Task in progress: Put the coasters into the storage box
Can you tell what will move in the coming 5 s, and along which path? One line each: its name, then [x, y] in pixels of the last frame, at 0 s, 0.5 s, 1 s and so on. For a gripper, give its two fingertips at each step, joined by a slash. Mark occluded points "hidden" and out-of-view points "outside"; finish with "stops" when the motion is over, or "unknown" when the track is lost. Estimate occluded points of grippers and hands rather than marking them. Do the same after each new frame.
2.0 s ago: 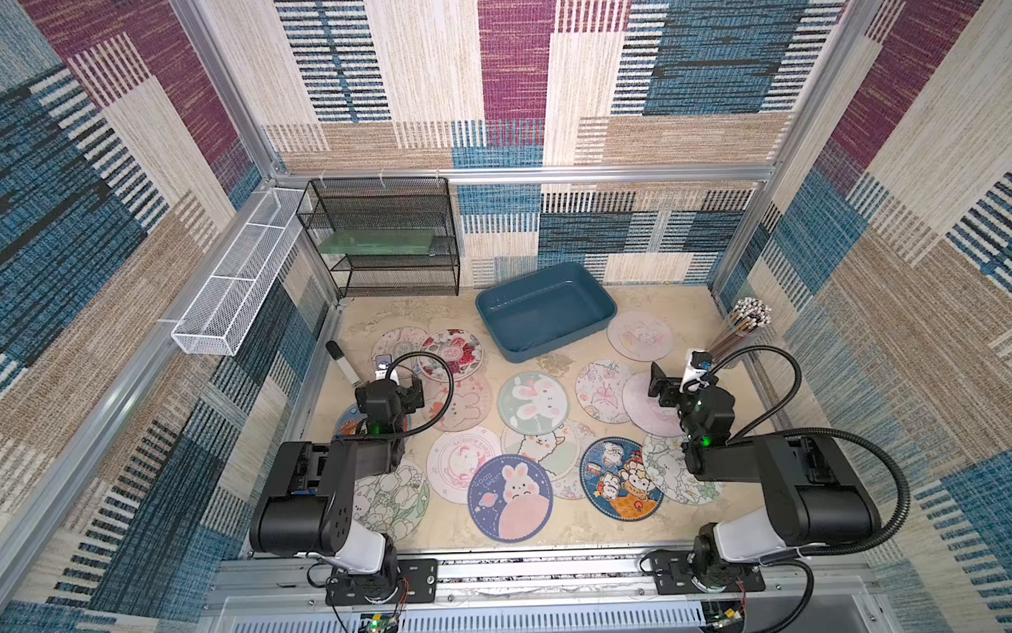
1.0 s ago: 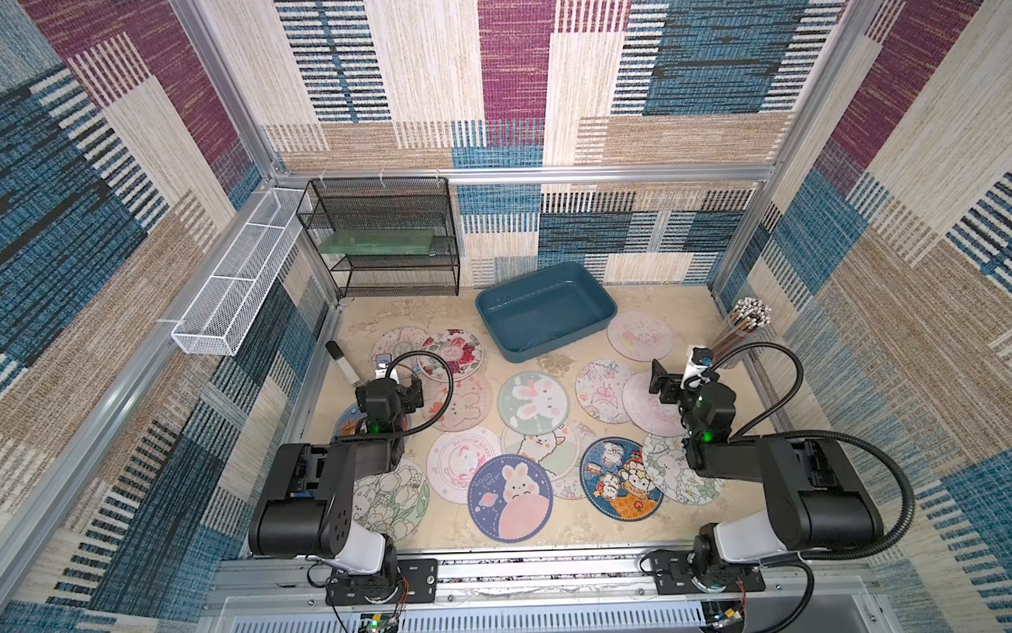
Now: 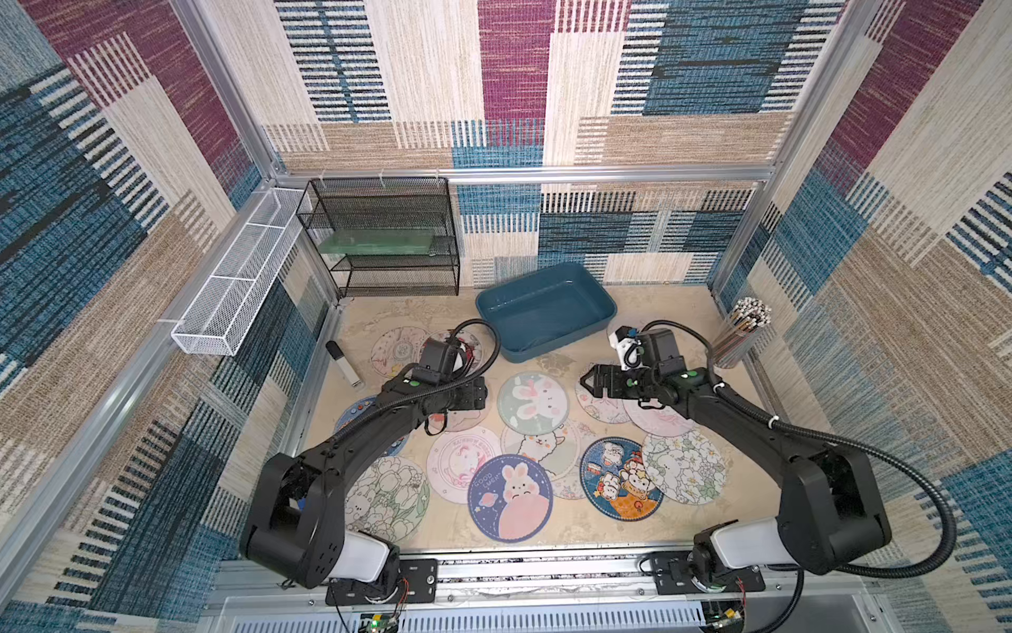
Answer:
pale green bunny coaster: [533, 402] [533, 402] [533, 402] [533, 402] [533, 401] [533, 399] [532, 400] [531, 400] [544, 364] [556, 328] [568, 296]
robot's left gripper: [453, 393]/[484, 391] [487, 404]/[512, 400] [494, 409]/[518, 405] [501, 414]/[523, 410] [502, 413]/[523, 409] [504, 412]/[524, 408] [505, 413]/[516, 411] [509, 414]/[509, 414] [509, 398]/[510, 398] [525, 343]/[526, 343] [556, 298]/[556, 299]
robot's right gripper: [582, 380]/[612, 382] [552, 405]/[582, 410] [545, 407]/[574, 413] [545, 403]/[574, 411] [544, 402]/[570, 409] [542, 401]/[566, 408] [542, 401]/[566, 408] [543, 403]/[567, 411] [548, 402]/[576, 411] [562, 380]/[589, 389] [575, 372]/[601, 382]

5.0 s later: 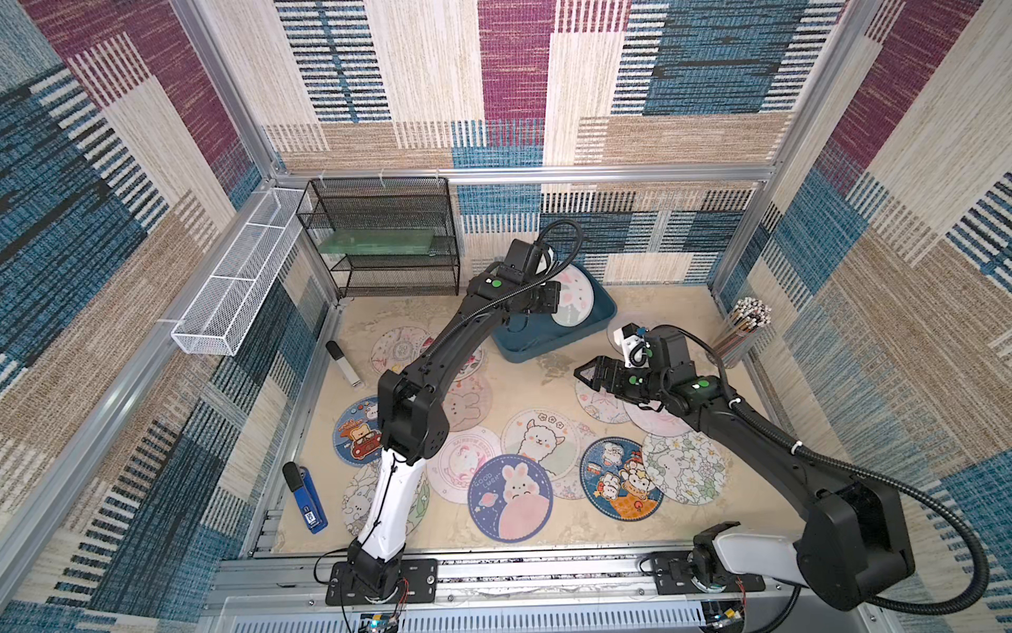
pale green bunny coaster: [568, 296] [556, 314] [547, 315] stops
robot's left gripper: [556, 298]/[556, 299] [546, 313]/[547, 313] [519, 324]/[545, 323] [507, 316]/[538, 316] [477, 385]/[510, 384] [458, 472]/[487, 471] [452, 502]/[478, 499] [457, 509]/[481, 506] [468, 507]/[486, 504] stops
robot's right gripper: [576, 372]/[601, 382] [582, 380]/[607, 392] [580, 378]/[606, 391] [577, 387]/[604, 398] [553, 434]/[581, 435] [537, 489]/[566, 481] [528, 513]/[561, 504] [520, 514]/[553, 507] [522, 507]/[555, 503] [516, 503]/[546, 501] [531, 504]/[546, 503]

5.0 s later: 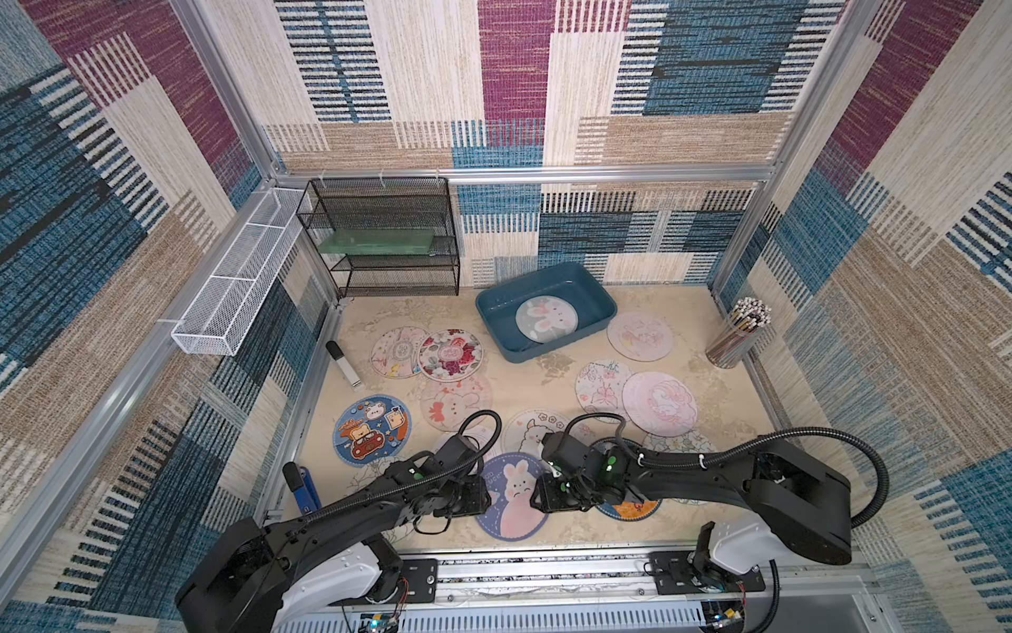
purple space bunny coaster: [512, 495] [512, 495] [522, 435] [536, 348] [523, 305] [530, 309] [536, 318] stops
robot's left gripper: [472, 506]/[489, 504] [469, 507]/[488, 504] [453, 478]/[489, 473] [449, 462]/[485, 454] [449, 463]/[485, 455] [449, 462]/[486, 454] [452, 457]/[489, 448] [451, 457]/[488, 448] [463, 450]/[498, 442] [488, 433]/[518, 429] [498, 426]/[523, 425]
robot's right gripper: [531, 504]/[546, 503] [534, 502]/[538, 502] [516, 457]/[519, 457] [534, 355]/[536, 355] [522, 311]/[524, 311] [535, 312]/[537, 313] [541, 313]/[558, 318] [547, 300]/[571, 307] [554, 339]/[580, 344] [556, 416]/[581, 419] [560, 440]/[584, 444]

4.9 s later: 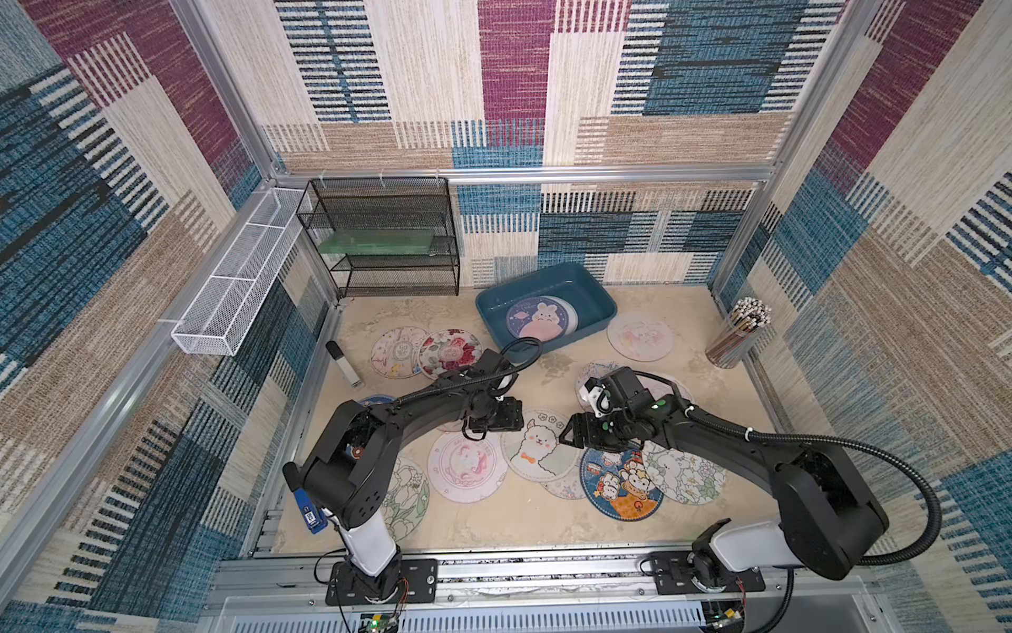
white alpaca coaster: [539, 445] [539, 445] [539, 445] [539, 445] [539, 445] [540, 439] [547, 417] [552, 376] [545, 331] [532, 314] [533, 312]
robot's left gripper: [497, 426]/[523, 425] [501, 428]/[525, 428] [505, 427]/[527, 427] [506, 428]/[528, 429] [508, 429]/[529, 429] [507, 429]/[528, 430] [502, 432]/[529, 432] [491, 426]/[522, 423] [473, 445]/[507, 441] [463, 451]/[498, 447] [460, 452]/[495, 448]
robot's right gripper: [560, 440]/[584, 443] [562, 446]/[584, 449] [561, 446]/[583, 450] [558, 445]/[579, 449] [554, 445]/[572, 448] [556, 446]/[565, 448] [555, 432]/[558, 432] [561, 375]/[563, 376] [550, 334]/[553, 334] [530, 305]/[531, 305] [541, 315]/[543, 316]

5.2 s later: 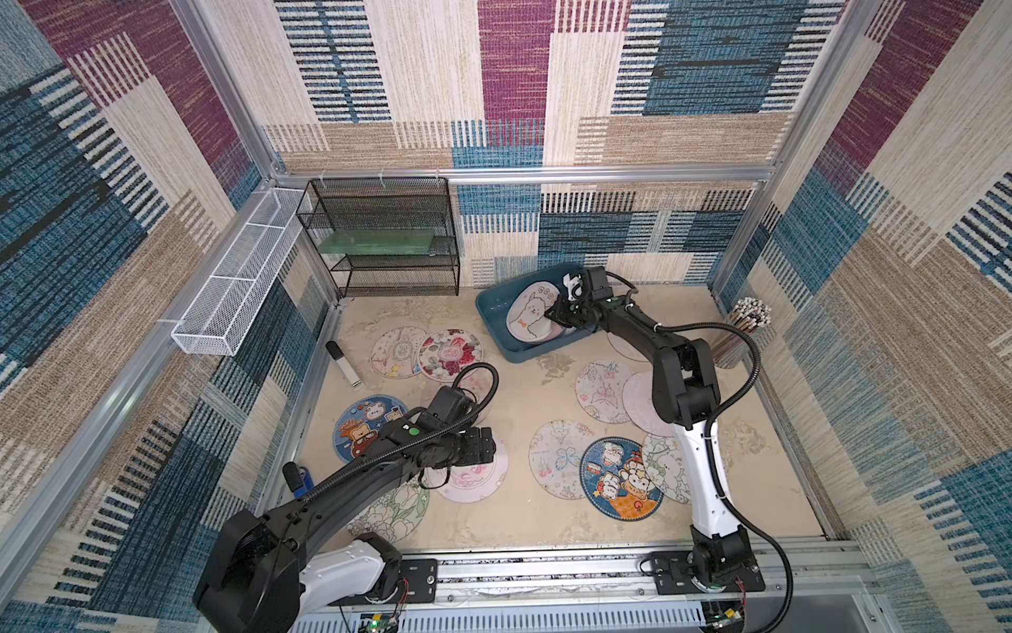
robot's left gripper: [459, 452]/[494, 448] [460, 451]/[495, 447] [459, 452]/[495, 446] [435, 457]/[470, 446] [427, 458]/[457, 449] [430, 453]/[457, 446] [431, 457]/[457, 450] [428, 461]/[453, 454] stops
robot's right gripper: [546, 313]/[549, 314] [546, 304]/[566, 314] [551, 294]/[575, 306] [536, 339]/[562, 344] [501, 422]/[526, 418] [493, 446]/[518, 441] [490, 456]/[515, 450] [491, 459]/[516, 454] [488, 461]/[513, 456] [485, 462]/[510, 458] [482, 461]/[504, 458]

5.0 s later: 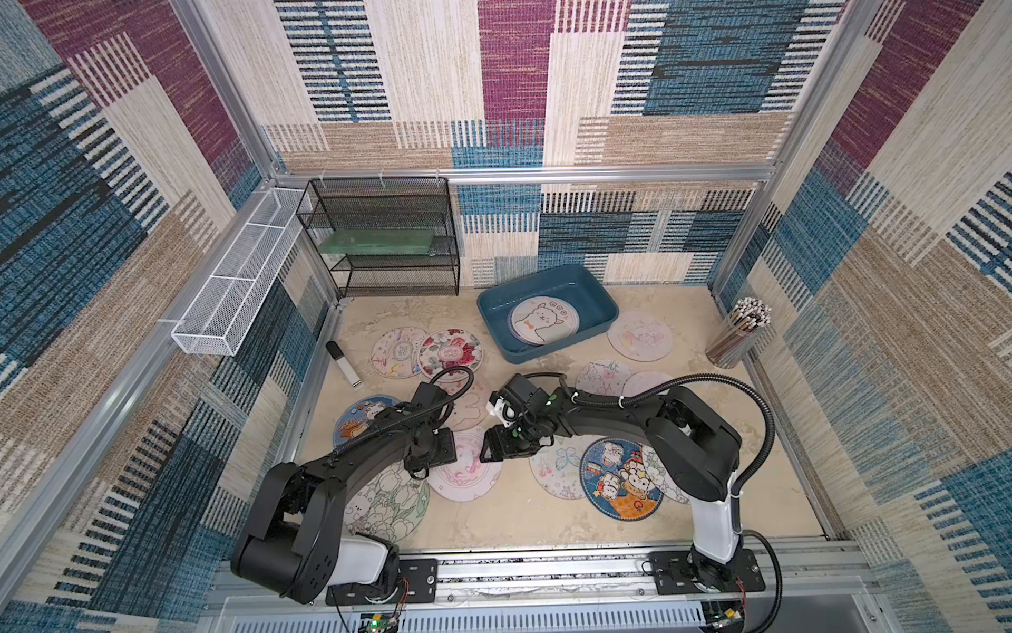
light pink patterned coaster: [465, 464] [465, 464] [466, 459] [467, 454] [477, 428] [512, 370] [555, 318] [553, 311] [541, 316] [537, 320] [535, 322]
robot's left gripper: [430, 466]/[453, 460] [439, 462]/[453, 457] [442, 466]/[451, 463] [444, 464]/[448, 463] [469, 423]/[470, 423] [512, 368]/[513, 368] [551, 318]/[553, 318] [548, 311]/[550, 310] [529, 318]/[531, 317] [508, 321]/[535, 315] [515, 322]/[545, 318]
robot's right gripper: [482, 461]/[504, 458] [482, 461]/[504, 458] [480, 460]/[502, 457] [481, 458]/[502, 455] [510, 443]/[532, 442] [543, 419]/[565, 422] [562, 406]/[583, 411] [567, 397]/[588, 404] [566, 393]/[587, 400] [564, 393]/[585, 401] [572, 400]/[595, 408]

